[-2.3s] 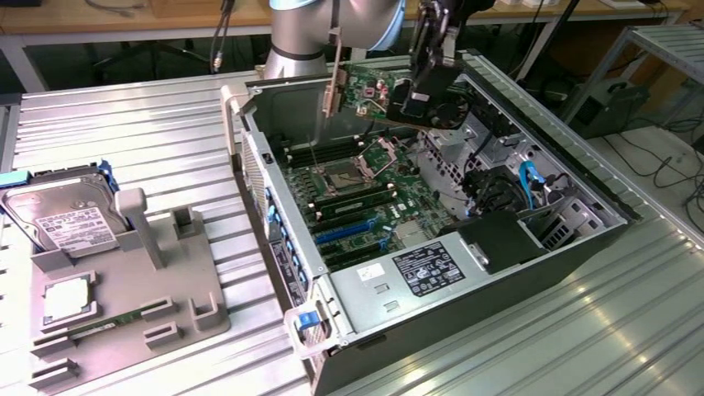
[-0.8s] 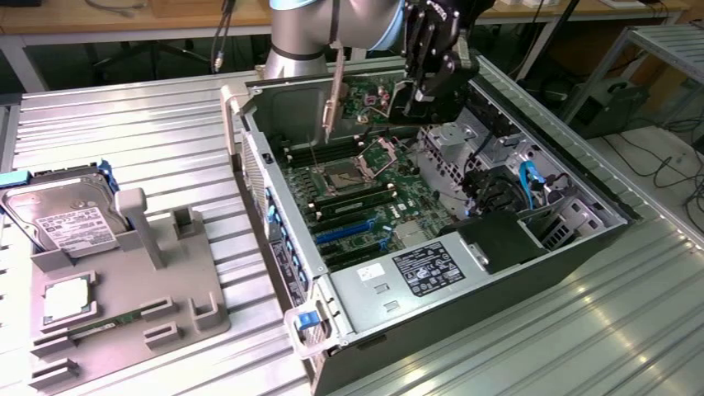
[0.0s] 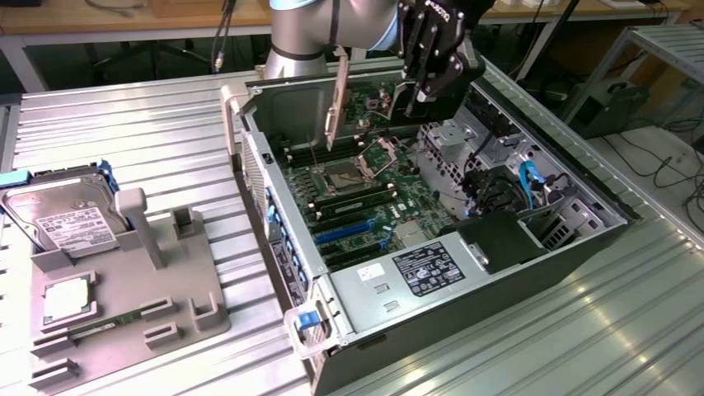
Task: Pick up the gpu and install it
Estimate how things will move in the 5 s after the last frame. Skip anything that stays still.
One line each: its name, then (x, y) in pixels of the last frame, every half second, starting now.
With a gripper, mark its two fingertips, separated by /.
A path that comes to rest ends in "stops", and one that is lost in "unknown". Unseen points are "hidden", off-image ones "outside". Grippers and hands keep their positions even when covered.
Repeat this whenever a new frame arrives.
green graphics card with black fan: (394, 102) (394, 105) (395, 108) (393, 112) (391, 117) (388, 123) (386, 129) (383, 134) (380, 139) (377, 143) (374, 149)
gripper: (406, 104)/(413, 113) (406, 105)/(413, 114) (406, 107)/(414, 116) (405, 109)/(413, 119) (404, 113)/(412, 123) (402, 119)/(410, 128) (400, 126)/(408, 136) (398, 132)/(405, 141) (397, 137)/(403, 146) (389, 142)/(394, 152) (385, 148)/(391, 157)

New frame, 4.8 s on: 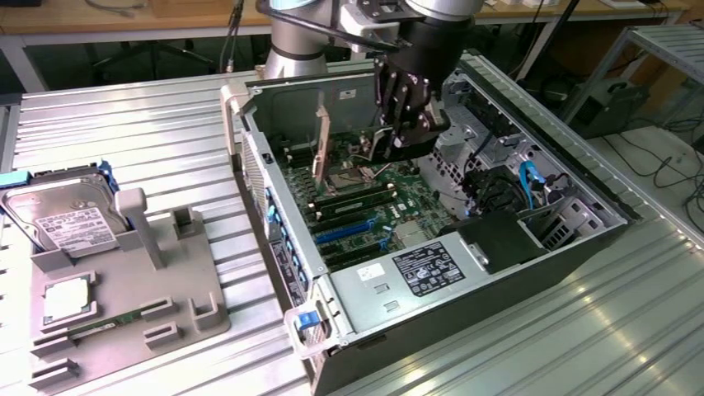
green graphics card with black fan: (375, 146) (372, 153) (368, 159) (365, 165) (363, 172) (361, 177) (359, 182) (357, 187) (356, 192) (355, 196) (355, 200)
gripper: (386, 146)/(392, 155) (384, 151)/(390, 160) (380, 157)/(386, 166) (375, 164)/(381, 173) (373, 169)/(379, 178) (368, 176)/(374, 185) (368, 182)/(373, 191) (365, 187)/(370, 197) (365, 192)/(370, 201) (365, 194)/(371, 203) (364, 200)/(370, 209)

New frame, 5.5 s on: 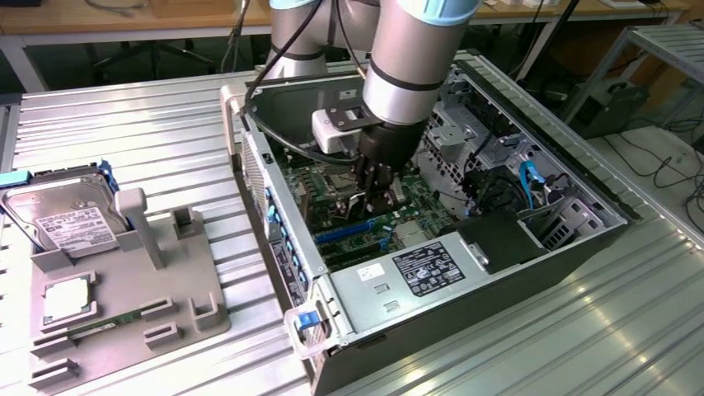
green graphics card with black fan: (354, 205) (353, 209) (353, 213) (352, 216) (351, 216) (350, 216) (349, 217) stops
gripper: (362, 205)/(367, 215) (360, 211)/(365, 220) (359, 213)/(364, 222) (357, 214)/(362, 223) (355, 214)/(360, 223) stops

